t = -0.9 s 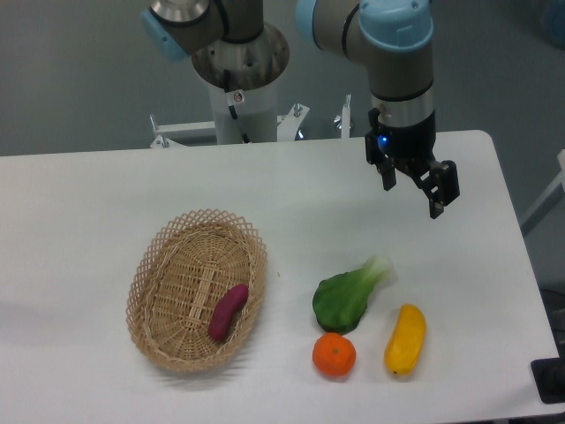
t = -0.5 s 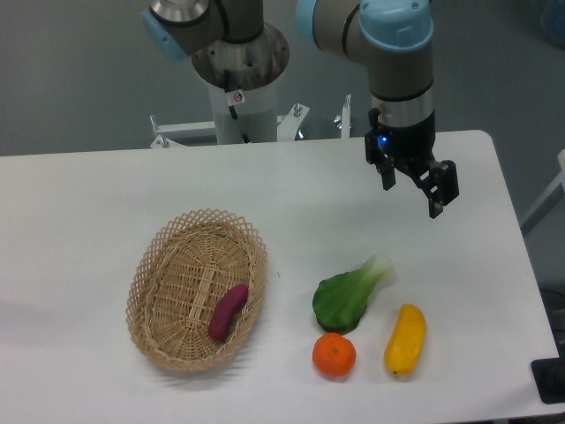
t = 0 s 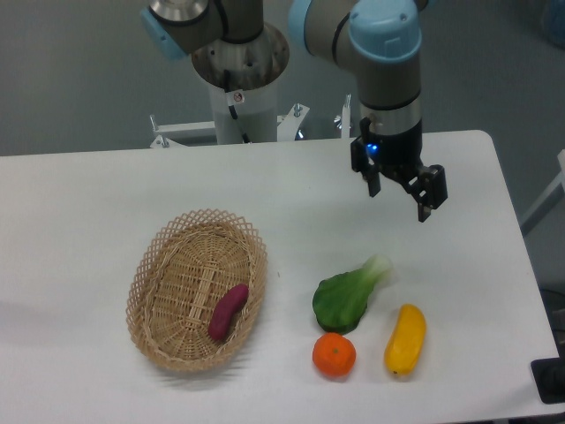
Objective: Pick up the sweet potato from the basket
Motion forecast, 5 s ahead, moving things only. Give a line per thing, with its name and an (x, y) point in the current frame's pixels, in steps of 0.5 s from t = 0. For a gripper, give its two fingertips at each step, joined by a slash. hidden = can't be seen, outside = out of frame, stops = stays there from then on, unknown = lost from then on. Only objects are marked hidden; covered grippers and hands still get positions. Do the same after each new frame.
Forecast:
purple sweet potato: (228, 312) (228, 312) (228, 312) (228, 312) (228, 312) (228, 312) (227, 312) (223, 311) (231, 314) (291, 293) (367, 255)
gripper: (425, 216)/(379, 194) (372, 242)/(323, 224) (284, 280)/(239, 261) (246, 294)/(207, 270) (237, 306)/(200, 281) (239, 319)/(203, 294) (237, 320)/(207, 298) (226, 313)/(219, 308) (231, 313)/(225, 309) (286, 305)/(278, 300) (381, 250)/(373, 245)

